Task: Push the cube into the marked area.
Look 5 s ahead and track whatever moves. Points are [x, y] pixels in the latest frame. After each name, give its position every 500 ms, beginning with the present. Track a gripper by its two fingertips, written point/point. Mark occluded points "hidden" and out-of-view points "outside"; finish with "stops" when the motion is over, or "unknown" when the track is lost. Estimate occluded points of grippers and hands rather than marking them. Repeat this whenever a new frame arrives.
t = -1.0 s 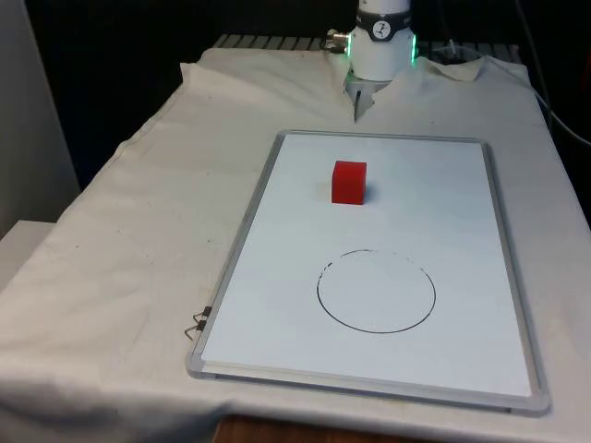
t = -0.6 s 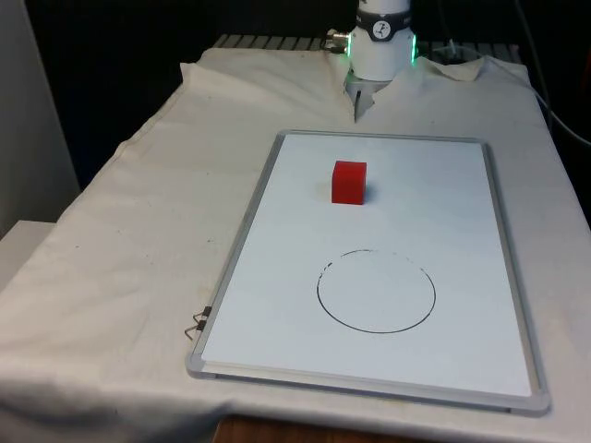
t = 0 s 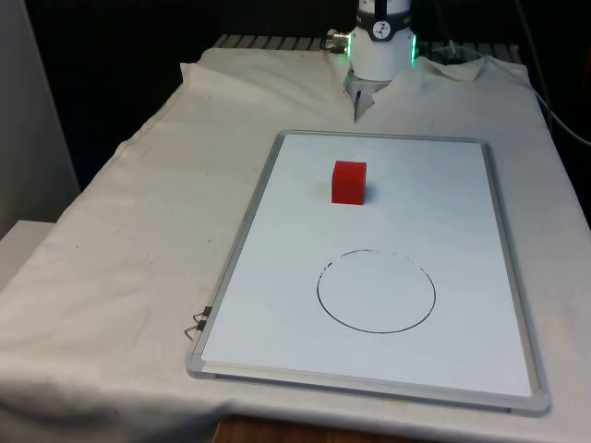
red cube: [349, 183] [349, 183] [349, 183] [349, 183] [349, 183] [349, 183] [349, 184] [351, 187] [355, 192] [359, 198] [361, 217]
black robot gripper: [378, 15]/[384, 15] [373, 51]/[379, 51] [362, 82]/[368, 82] [360, 112]/[366, 112] [357, 130]/[362, 130] [346, 152]/[351, 152] [337, 165]/[341, 165] [337, 176]/[342, 176] [343, 182]/[348, 182] [351, 189]/[356, 189] [353, 209]/[358, 209]

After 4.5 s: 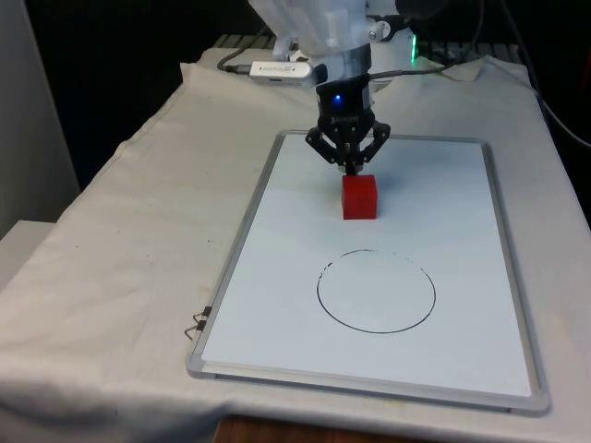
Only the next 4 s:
red cube: [359, 197] [361, 215] [362, 234] [356, 247] [357, 274] [361, 281] stops
black robot gripper: [351, 187]/[356, 187] [353, 208]/[358, 208] [356, 229]/[361, 229] [347, 240]/[353, 240] [344, 266]/[351, 266] [348, 270]/[355, 270] [361, 252]/[368, 251] [375, 218]/[382, 217] [386, 184]/[393, 183]

